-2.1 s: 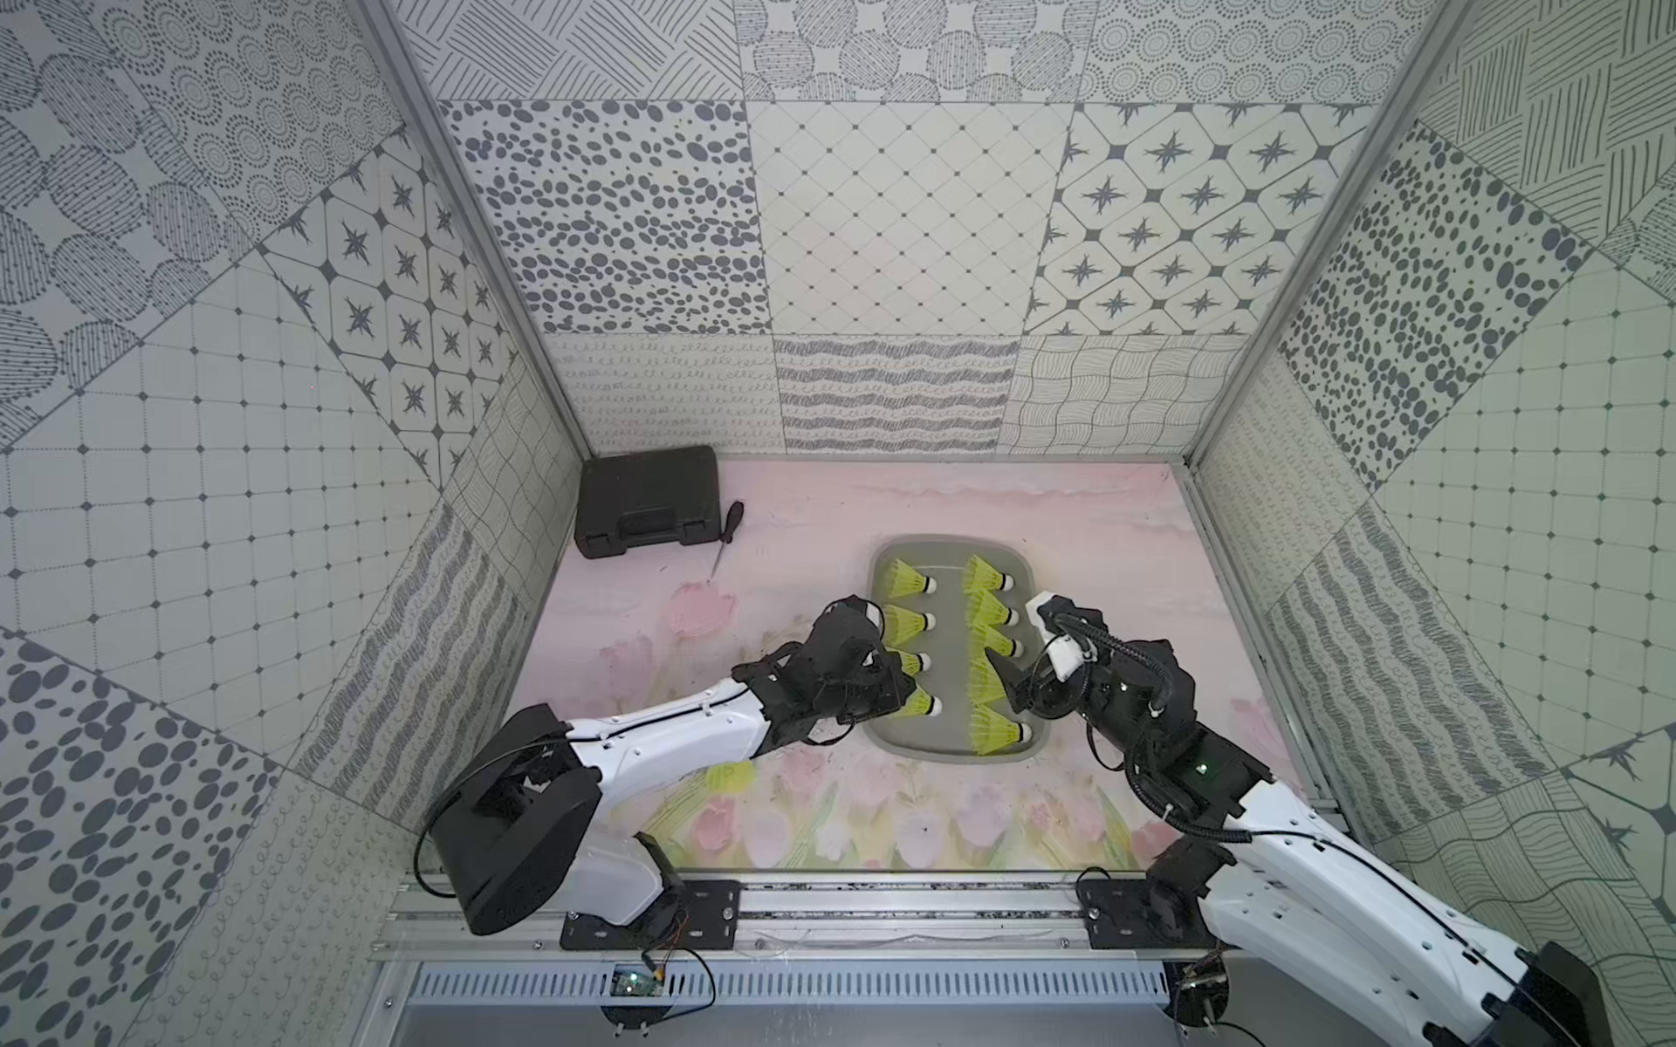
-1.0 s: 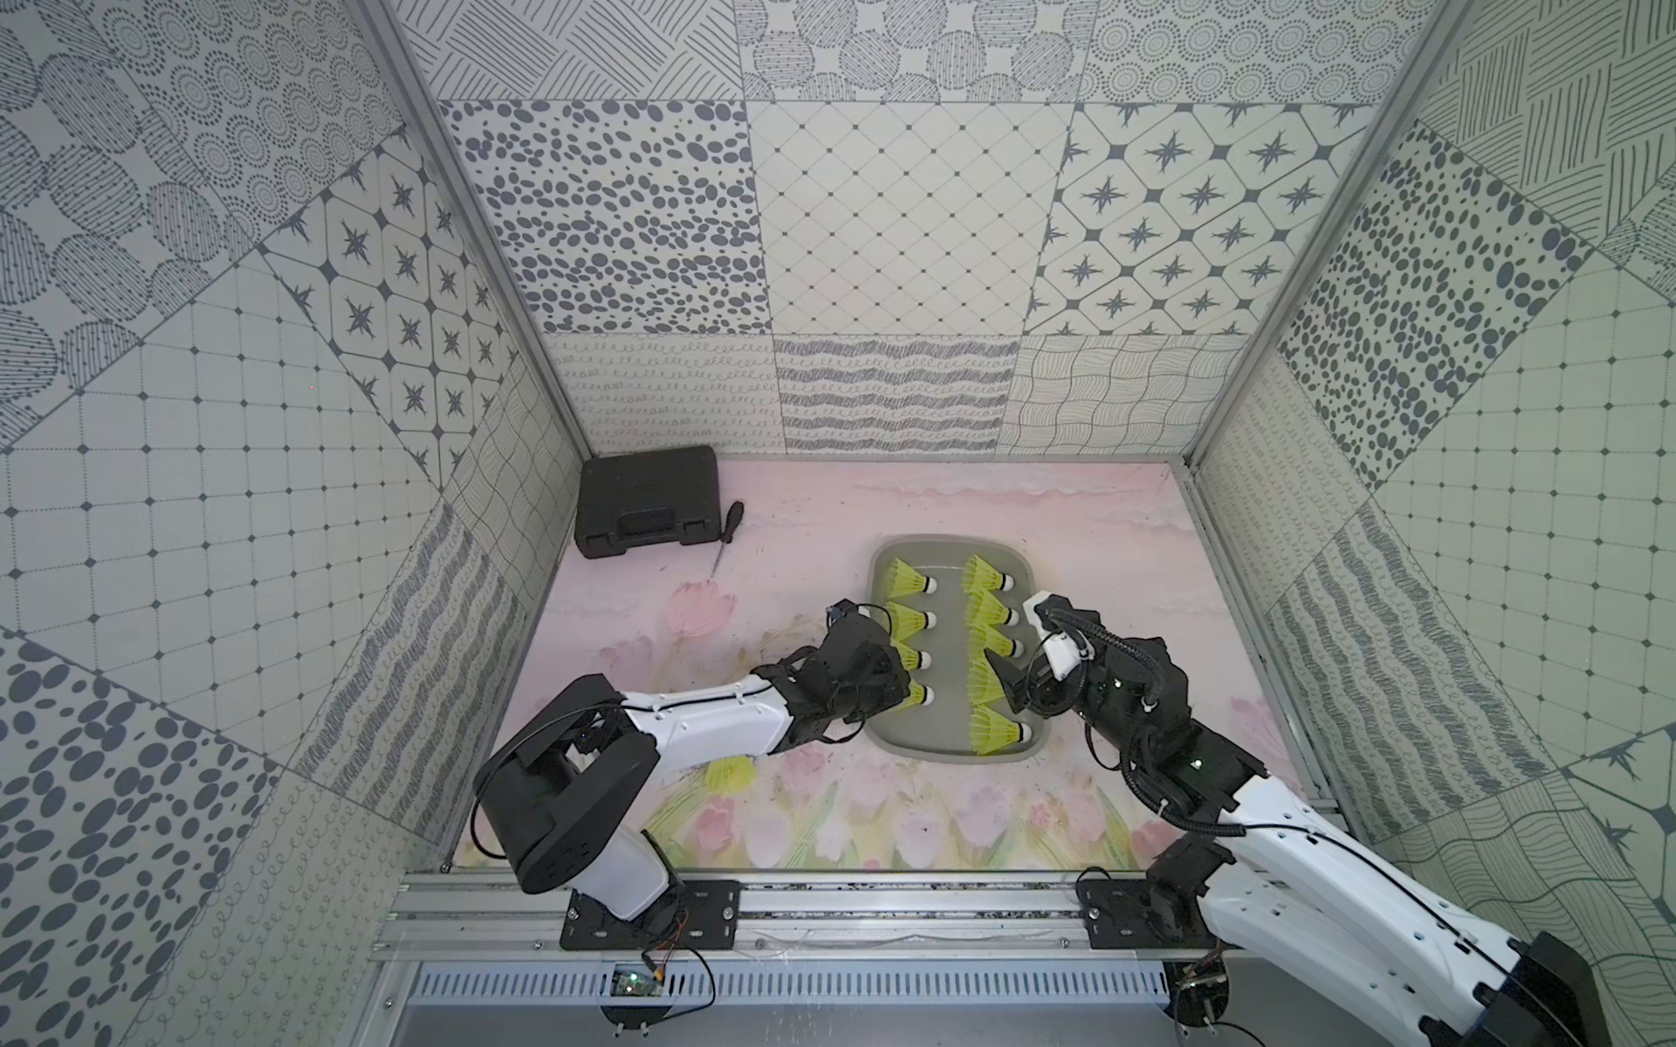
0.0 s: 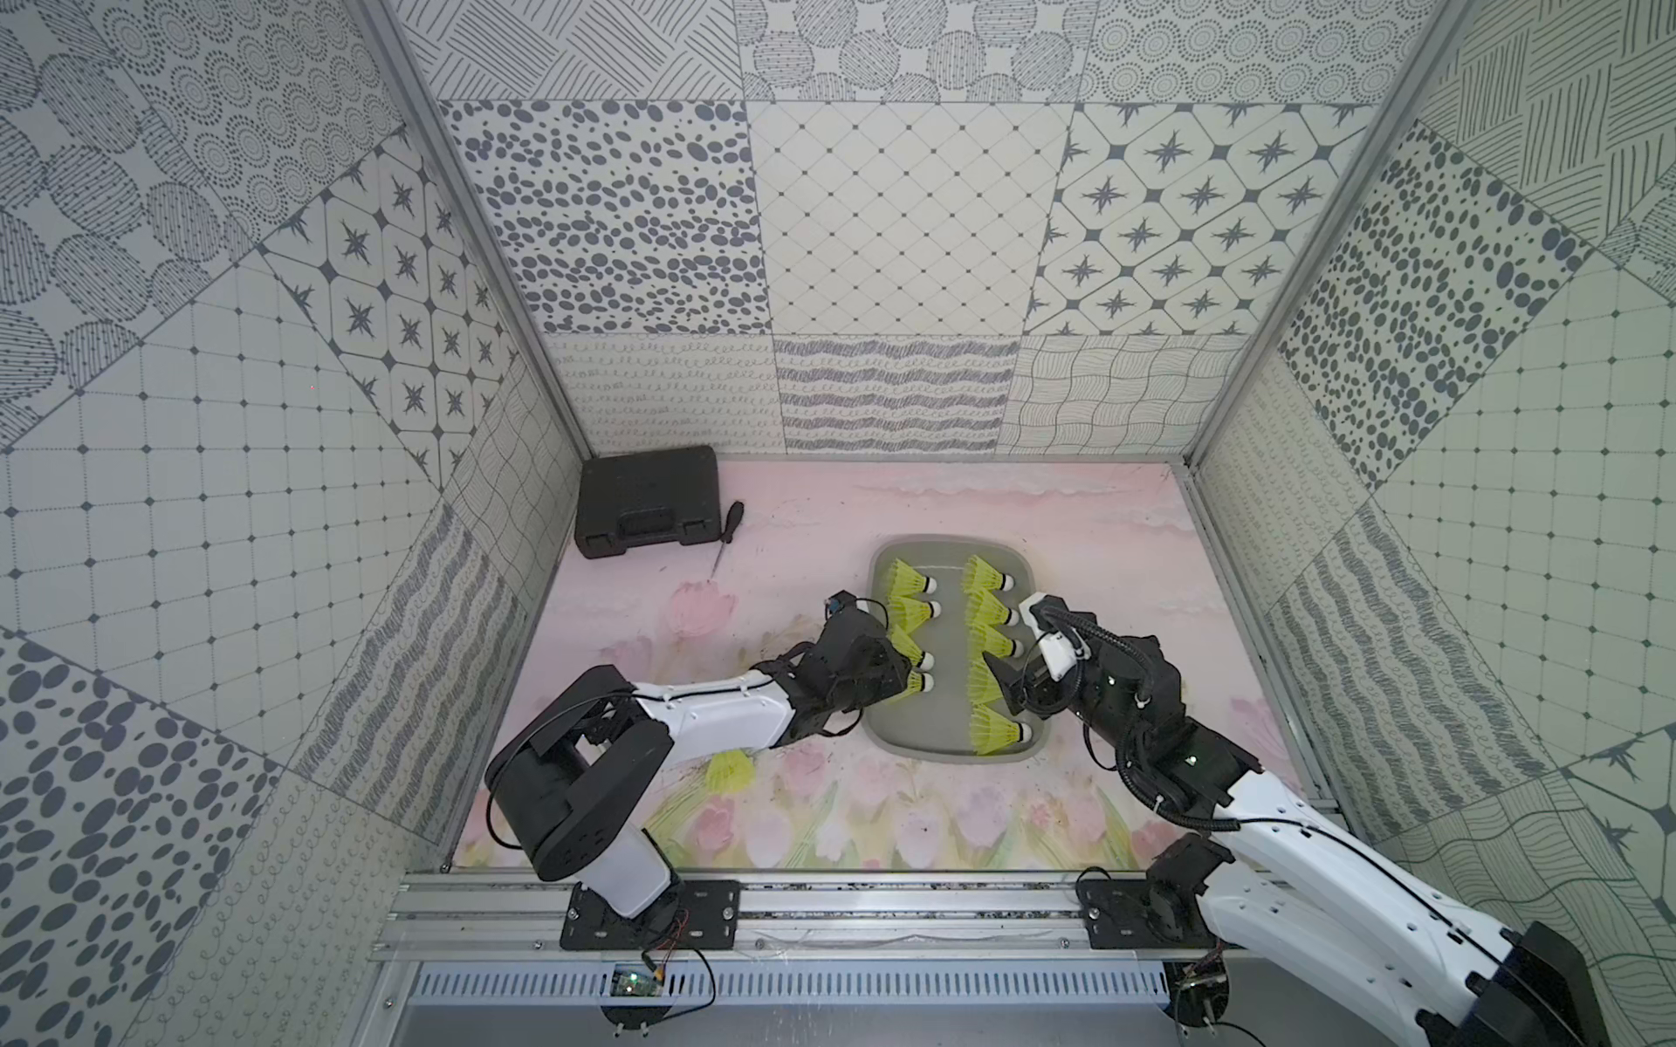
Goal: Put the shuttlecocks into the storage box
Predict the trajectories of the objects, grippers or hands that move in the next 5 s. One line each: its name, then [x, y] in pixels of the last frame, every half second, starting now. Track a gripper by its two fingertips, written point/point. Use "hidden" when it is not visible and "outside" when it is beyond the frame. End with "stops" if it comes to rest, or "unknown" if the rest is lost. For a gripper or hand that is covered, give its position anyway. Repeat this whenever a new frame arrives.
yellow shuttlecock: [731, 770] [731, 770] [731, 770] [731, 770] hidden hidden hidden hidden [846, 635] [924, 632] [935, 652]
robot's left gripper: [896, 669]/[910, 664] [882, 655]/[903, 648] [782, 663]/[814, 649] [701, 725]/[747, 682] [697, 770]/[738, 711] [712, 790]/[744, 731] [718, 770]/[730, 745] [737, 717]/[737, 716] [857, 634]/[858, 634] [931, 636]/[932, 636] [933, 657]/[933, 658]
robot's right gripper: [985, 654]/[1042, 613] [985, 655]/[1042, 614] [982, 657]/[1037, 618] [976, 656]/[1031, 618] [975, 655]/[1030, 616] [975, 655]/[1030, 616] [974, 656]/[1028, 617] [968, 663]/[1019, 622] [942, 694]/[976, 635] [932, 693]/[957, 637] [934, 685]/[949, 645]

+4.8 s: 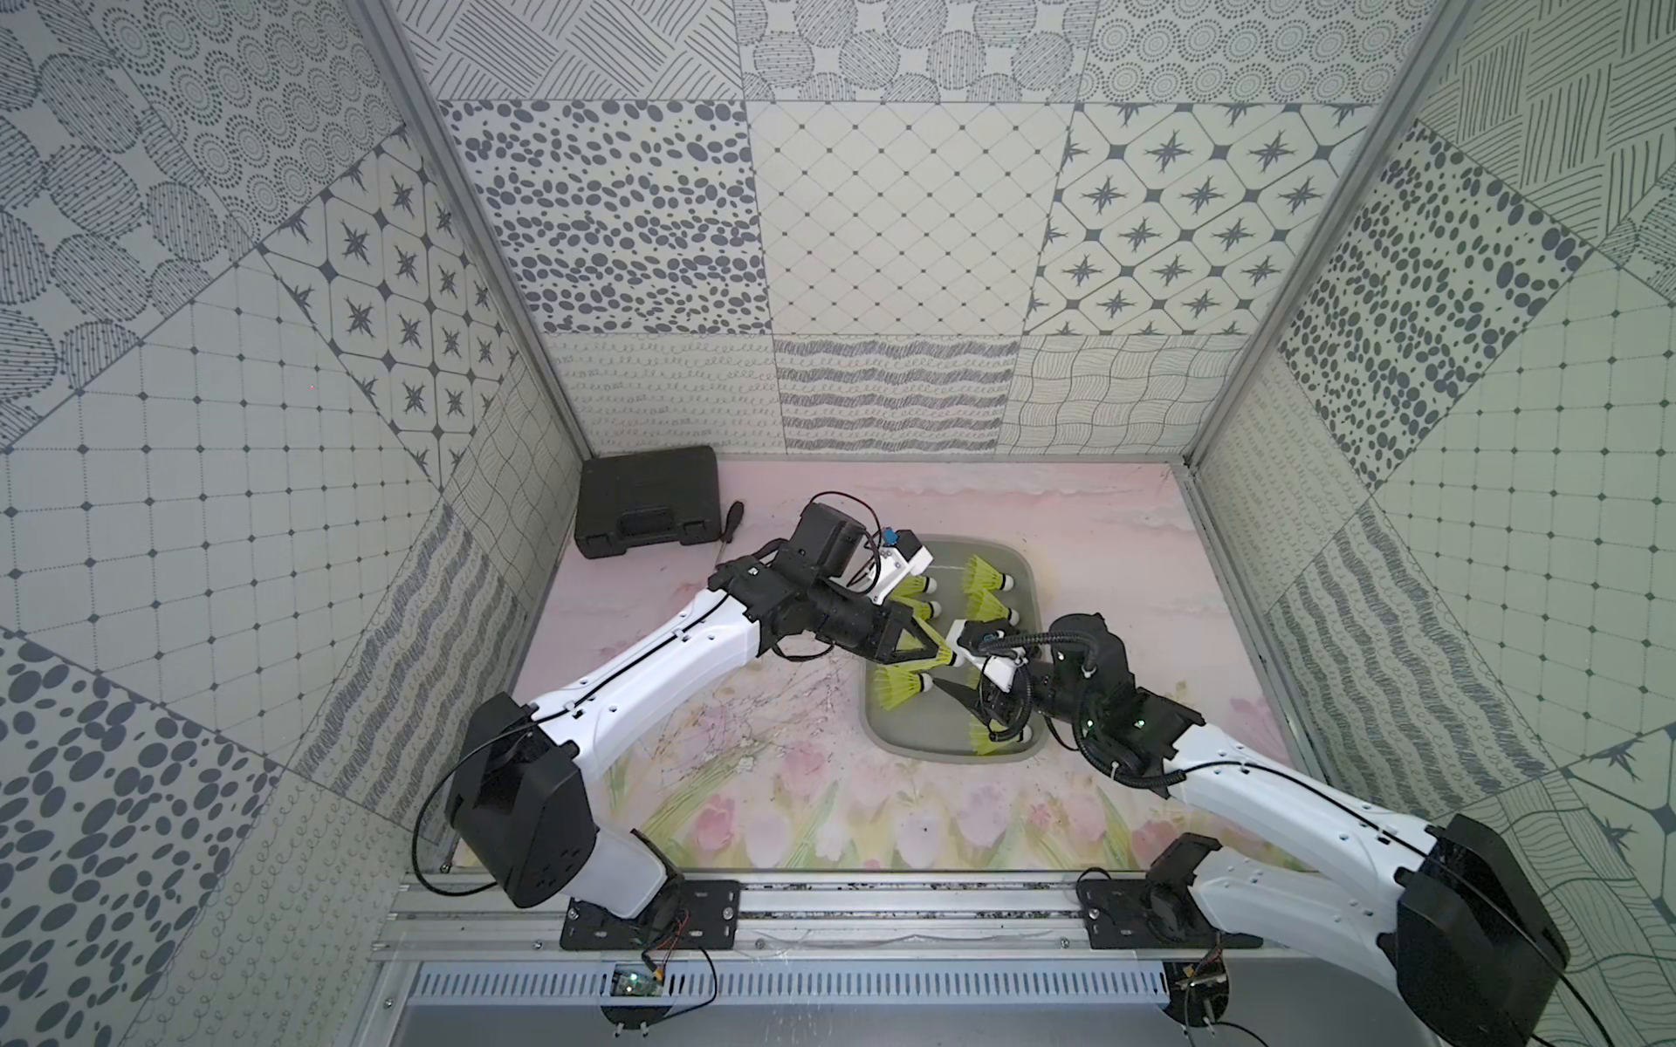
yellow shuttlecock: [935, 647] [934, 654] [931, 654] [926, 651] [915, 649] [913, 678] [919, 712] [919, 715] [917, 717] [910, 719] [902, 720]
robot's left gripper: [934, 651]/[934, 651] [931, 661]/[932, 662] [923, 662]/[934, 665] [922, 654]/[929, 656] [916, 646]/[917, 646] [908, 673]/[909, 673] [922, 705]/[923, 705] [927, 708]/[927, 708] [922, 712]/[923, 712] [914, 715]/[915, 715] [902, 717]/[914, 715]
robot's right gripper: [934, 683]/[956, 635] [933, 685]/[943, 654] [934, 684]/[940, 667] [932, 678]/[939, 661] [937, 688]/[970, 631] [966, 658]/[1017, 607] stops

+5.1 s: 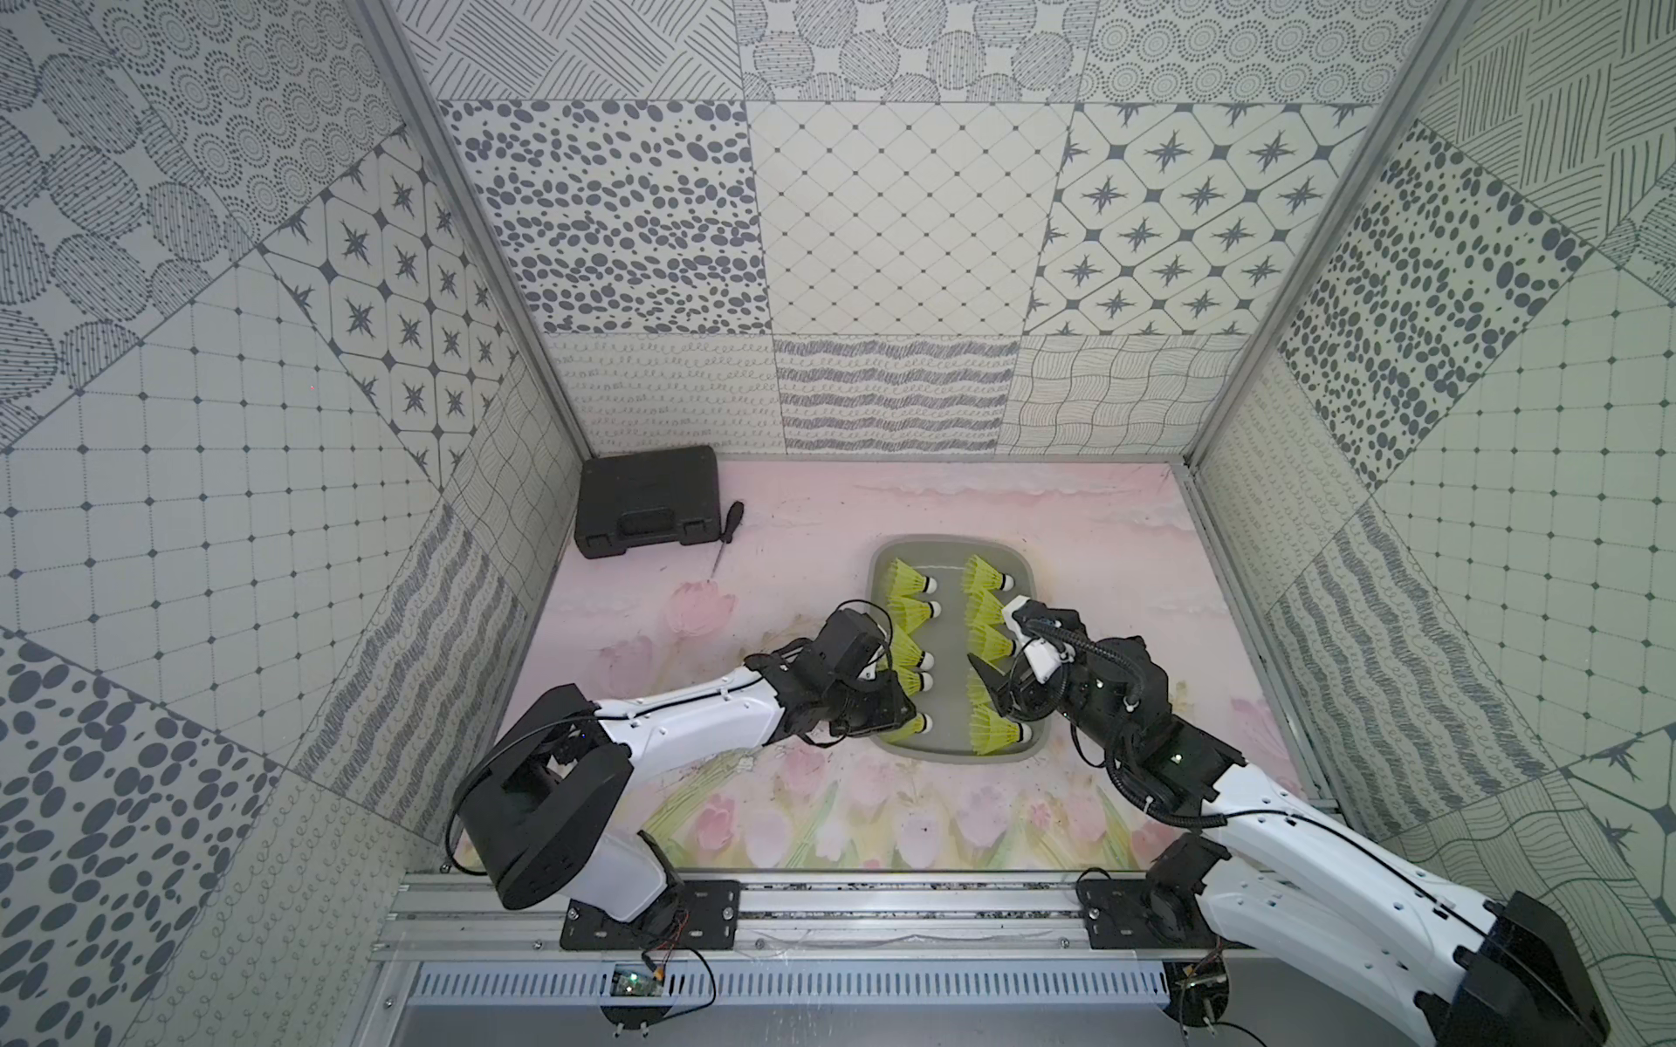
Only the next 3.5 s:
robot's left gripper: [900, 716]/[914, 712] [878, 696]/[902, 693] [766, 627]/[804, 624] [674, 615]/[721, 609] [634, 643]/[685, 630] [634, 645]/[692, 627] [644, 629]/[700, 615] [655, 620]/[714, 610]
robot's right gripper: [971, 656]/[1025, 610] [981, 646]/[1040, 607] [1063, 615]/[1135, 609] [1106, 621]/[1177, 632] [1095, 622]/[1163, 632] [1081, 607]/[1145, 611] [1075, 595]/[1137, 595] [1067, 595]/[1127, 595]

